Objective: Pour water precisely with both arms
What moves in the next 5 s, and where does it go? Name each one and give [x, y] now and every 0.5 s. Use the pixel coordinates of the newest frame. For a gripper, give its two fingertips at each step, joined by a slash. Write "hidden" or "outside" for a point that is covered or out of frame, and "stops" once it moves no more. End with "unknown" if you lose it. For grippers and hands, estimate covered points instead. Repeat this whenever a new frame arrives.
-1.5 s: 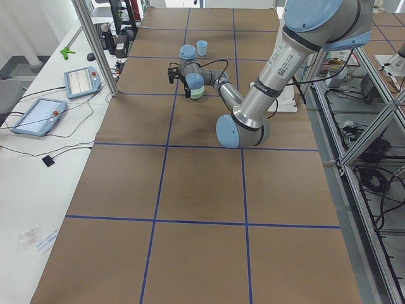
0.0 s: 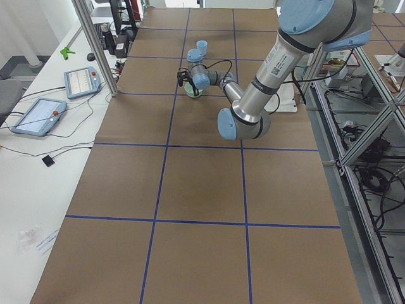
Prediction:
light green bowl: [194, 89] [191, 94] [188, 99] [187, 108] [193, 133] [198, 158] [196, 168] [192, 174] [192, 176] stops
robot's left gripper: [195, 96]/[195, 96] [189, 88]/[189, 87] [185, 95]/[185, 95] [190, 124]/[190, 124] [198, 152]/[198, 151] [201, 170]/[201, 169] [195, 182]/[195, 181] [193, 183]/[193, 183] [193, 185]/[193, 184] [193, 186]/[193, 186] [194, 189]/[193, 183]

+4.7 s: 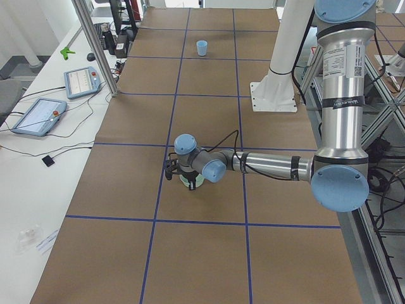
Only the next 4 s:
robot's left gripper: [194, 186]/[194, 186] [193, 190]/[193, 181] [190, 180]/[190, 164] [176, 163]/[180, 147] [155, 183]/[162, 164] [160, 204]/[165, 182] [172, 220]/[176, 196] stops
robot's right gripper: [201, 5]/[200, 1] [201, 5]/[200, 1] [202, 5]/[200, 1] [204, 6]/[202, 1] [204, 6]/[202, 1] [203, 0]/outside [206, 1]/outside stops

